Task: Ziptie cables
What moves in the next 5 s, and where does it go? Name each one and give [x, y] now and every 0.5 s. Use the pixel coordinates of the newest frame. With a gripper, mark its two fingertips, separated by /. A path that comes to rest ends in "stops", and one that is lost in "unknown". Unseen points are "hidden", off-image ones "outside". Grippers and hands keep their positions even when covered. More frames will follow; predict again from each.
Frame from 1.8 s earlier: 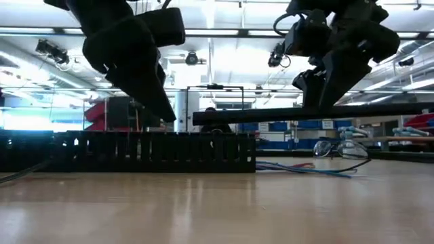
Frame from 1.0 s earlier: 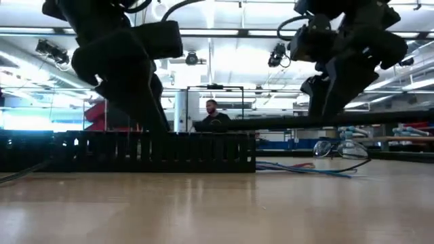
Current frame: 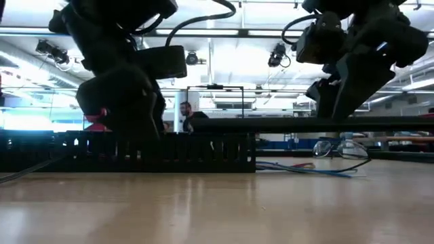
long black duct cover: [313, 124] [313, 136] [315, 134] [316, 133] [317, 134] [318, 136] [318, 138] [318, 140] stops
left gripper: [159, 146]/[166, 140] [165, 144]/[172, 138] [167, 144]/[172, 138] [168, 147]/[173, 140] [170, 149]/[174, 141] [170, 149]/[175, 141] [171, 149]/[175, 141] [171, 149]/[175, 141] [171, 149]/[175, 141] [174, 147]/[178, 140] [193, 146]/[196, 140]
right gripper: [334, 123]/[319, 122] [341, 136]/[324, 134] [334, 134]/[319, 131] [342, 136]/[324, 133] [344, 139]/[325, 135] [341, 140]/[322, 135] [338, 142]/[319, 136] [314, 127]/[303, 122] [277, 100]/[278, 97] [248, 106]/[248, 103] [230, 109]/[229, 105]

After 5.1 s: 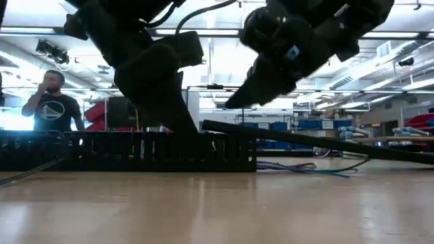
black slotted cable duct: [157, 152] [157, 152] [157, 152] [155, 152] [149, 152] [149, 152] [150, 152] stops
left gripper: [197, 146]/[200, 140] [198, 146]/[201, 140] [194, 146]/[197, 140] [183, 147]/[187, 140] [157, 150]/[163, 141] [153, 150]/[160, 141] [151, 150]/[157, 141] [156, 151]/[161, 142] stops
right gripper: [227, 108]/[225, 105] [214, 114]/[212, 110] [211, 125]/[209, 122] [208, 128]/[206, 125] [201, 130]/[199, 127] [201, 130]/[198, 127] [199, 130]/[197, 126] [181, 126]/[179, 123] [205, 117]/[202, 113] [223, 127]/[220, 124] [226, 130]/[223, 126]

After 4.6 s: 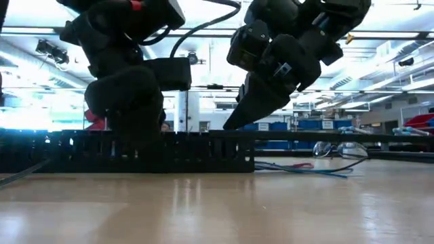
long black duct cover: [321, 136] [320, 136] [318, 137] [317, 137] [319, 136] [317, 136] [314, 136] stops
left gripper: [159, 151]/[163, 142] [157, 151]/[162, 142] [156, 151]/[161, 142] [157, 151]/[162, 142] [172, 149]/[176, 141] [186, 146]/[188, 139] [183, 147]/[187, 139] [174, 148]/[181, 139] [166, 149]/[176, 140] [164, 150]/[173, 141] [161, 152]/[169, 142]
right gripper: [226, 130]/[223, 127] [226, 129]/[223, 126] [226, 129]/[223, 125] [226, 129]/[224, 125] [229, 130]/[226, 126] [226, 130]/[224, 127] [220, 130]/[217, 127] [215, 130]/[212, 127] [211, 129]/[209, 126] [214, 128]/[211, 125] [217, 127]/[214, 123]

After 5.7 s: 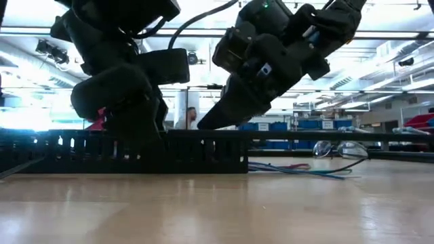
black slotted cable duct: [147, 152] [148, 152] [151, 152] [151, 152] [152, 152] [153, 152] [153, 152] [156, 152] [158, 152] [161, 152] [162, 152]
bundle of coloured wires: [180, 165] [182, 165] [186, 165] [185, 165] [185, 165] [185, 165] [185, 165] [187, 165] [190, 165] [193, 165] [195, 165]
left gripper: [159, 153]/[167, 142] [149, 155]/[162, 143] [144, 155]/[157, 143] [144, 155]/[157, 143] [144, 155]/[156, 143] [144, 155]/[155, 143] [141, 155]/[156, 143] [152, 145]/[164, 136] [166, 133]/[174, 128] [174, 126]/[181, 123] [157, 139]/[172, 134]
right gripper: [200, 129]/[197, 126] [195, 130]/[193, 127] [199, 130]/[196, 127] [201, 130]/[198, 127] [203, 130]/[200, 127] [205, 130]/[202, 127] [205, 130]/[203, 127] [207, 130]/[205, 127] [210, 130]/[207, 126] stops

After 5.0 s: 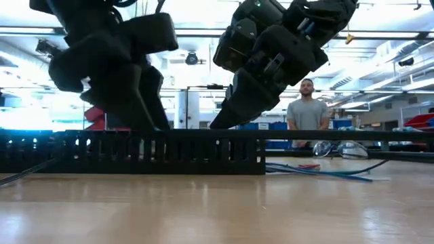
long black duct cover: [301, 136] [301, 136] [301, 136] [300, 136] [298, 136] [293, 136] [291, 136] [292, 136] stops
black slotted cable duct: [162, 152] [162, 152] [162, 152] [159, 152] [154, 152] [140, 152] [134, 152] [138, 152] [142, 152] [146, 152] [149, 152]
bundle of coloured wires: [195, 165] [195, 165] [195, 165] [192, 165] [187, 165] [177, 165] [172, 165] [175, 165] [179, 165] [182, 165] [184, 165]
left gripper: [157, 139]/[172, 134] [147, 149]/[162, 140] [136, 159]/[152, 146] [136, 162]/[151, 148] [142, 161]/[155, 147] [138, 157]/[152, 145] [132, 158]/[147, 145] [128, 159]/[143, 146] [124, 161]/[139, 147] [124, 162]/[140, 148] [128, 161]/[143, 147]
right gripper: [213, 129]/[210, 126] [213, 129]/[210, 126] [213, 129]/[210, 126] [210, 120]/[207, 116] [204, 103]/[201, 99] [204, 123]/[201, 119] [203, 129]/[200, 126] [208, 128]/[204, 124] [214, 126]/[210, 121] [214, 127]/[211, 122] [208, 129]/[206, 126]

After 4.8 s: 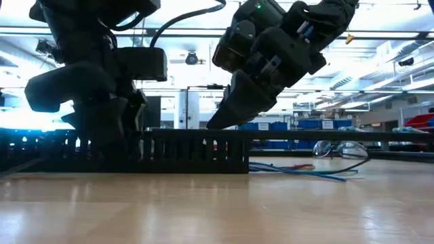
black slotted cable duct: [147, 152] [151, 152] [150, 152] [150, 152] [150, 152] [149, 152] [150, 152] [154, 152] [156, 152] stops
left gripper: [126, 162]/[142, 148] [130, 160]/[145, 146] [140, 150]/[152, 141] [145, 146]/[155, 138] [146, 146]/[156, 138] [145, 146]/[154, 138] [134, 151]/[148, 141] [113, 163]/[138, 149] [123, 161]/[144, 148] stops
right gripper: [210, 129]/[207, 125] [207, 129]/[204, 126] [206, 129]/[203, 126] [205, 129]/[202, 126] [210, 128]/[206, 125] [207, 128]/[204, 124] [198, 129]/[195, 126] [203, 129]/[200, 126] [205, 129]/[202, 126] [202, 112]/[199, 108] [207, 125]/[204, 122]

